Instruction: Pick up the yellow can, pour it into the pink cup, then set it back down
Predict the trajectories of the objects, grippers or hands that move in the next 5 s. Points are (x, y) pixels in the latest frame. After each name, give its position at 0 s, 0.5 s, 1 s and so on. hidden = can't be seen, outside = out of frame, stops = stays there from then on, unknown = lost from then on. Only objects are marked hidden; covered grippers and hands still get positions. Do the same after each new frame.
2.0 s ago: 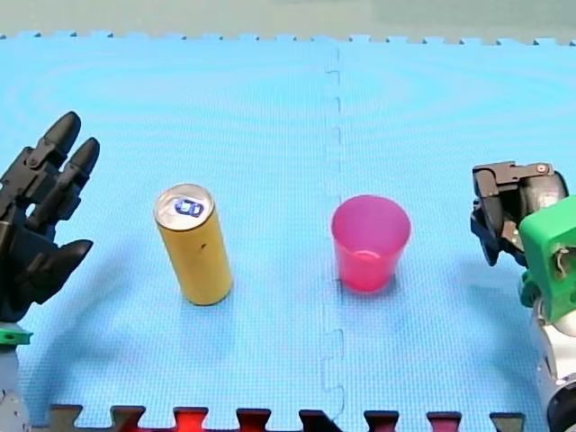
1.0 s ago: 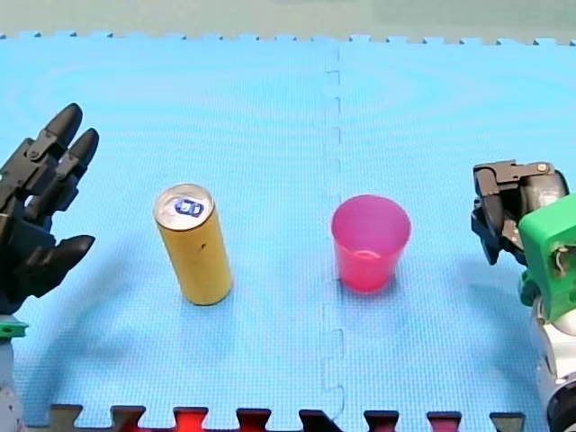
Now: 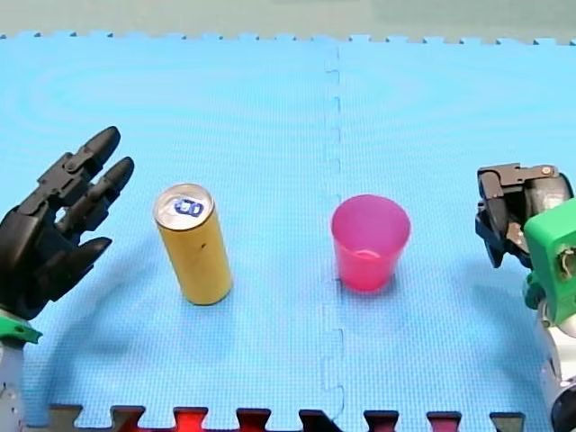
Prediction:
robot's left hand: (118, 195) (149, 214) (174, 232) (179, 242) (173, 238) (167, 228) (176, 229) (191, 238) (198, 252) (206, 242) (230, 232)
robot's right hand: (483, 240) (489, 243) (492, 244) (499, 247) (501, 247) (506, 247) (511, 248) (514, 248) (514, 249) (512, 252) (509, 253)

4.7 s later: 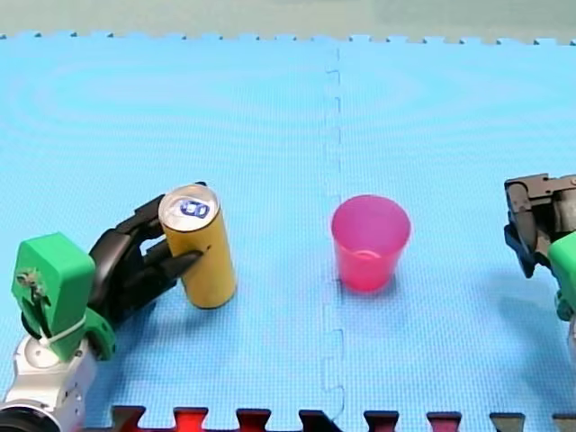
yellow can: (199, 246) (206, 236) (208, 223) (188, 200) (168, 176) (166, 139) (195, 125) (226, 116) (268, 101) (292, 105) (296, 112)
robot's left hand: (207, 236) (234, 225) (237, 227) (221, 215) (200, 180) (192, 141) (214, 134) (236, 126) (285, 113) (304, 115) (299, 117)
robot's right hand: (512, 252) (509, 252) (504, 254) (501, 255) (498, 255) (491, 250) (482, 249) (479, 249) (471, 251) (471, 251) (466, 252)

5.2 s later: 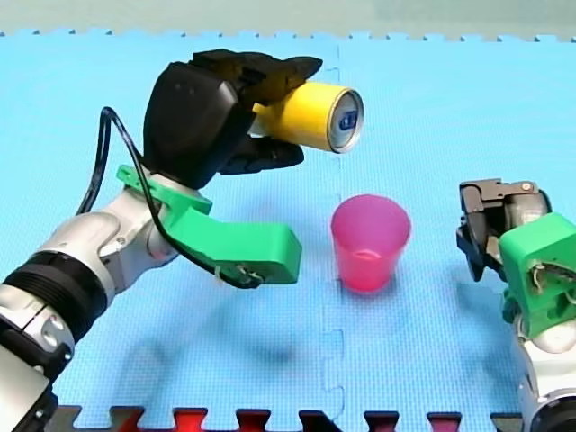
yellow can: (292, 113) (290, 106) (295, 103) (304, 104) (304, 106) (303, 107) (303, 107) (302, 111) (269, 110) (247, 130) (224, 150)
robot's left hand: (292, 112) (278, 110) (281, 108) (294, 111) (292, 111) (289, 112) (291, 113) (291, 118) (274, 118) (287, 151) (265, 159)

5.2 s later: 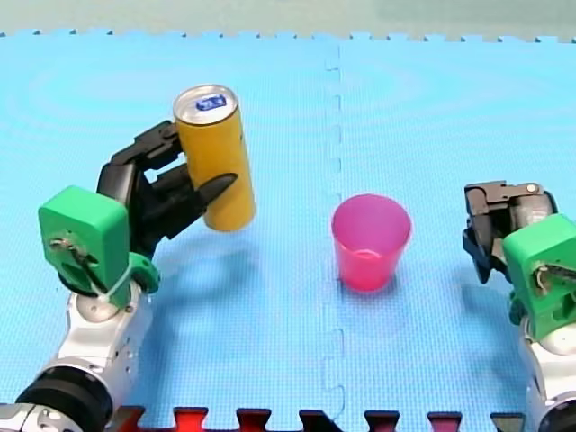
yellow can: (215, 158) (218, 203) (224, 224) (232, 235) (222, 230) (218, 234) (218, 242) (222, 247) (222, 252) (220, 257) (212, 259)
robot's left hand: (237, 166) (236, 208) (252, 239) (253, 243) (245, 231) (242, 239) (243, 247) (242, 250) (244, 254) (243, 260) (230, 259)
robot's right hand: (471, 255) (481, 253) (485, 253) (489, 254) (495, 253) (497, 252) (496, 250) (497, 249) (501, 251) stops

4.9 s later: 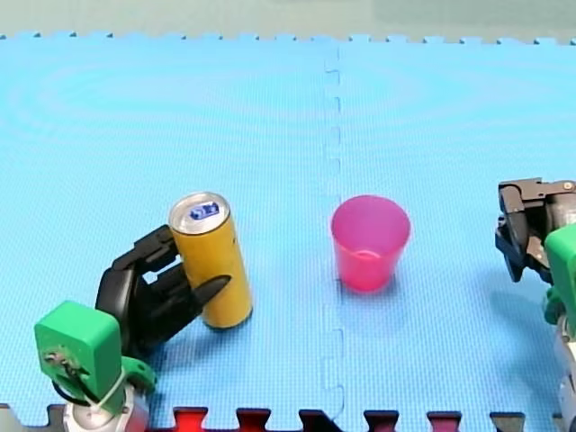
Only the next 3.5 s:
robot's left hand: (234, 261) (220, 250) (210, 251) (194, 237) (171, 231) (168, 238) (156, 242) (156, 249)

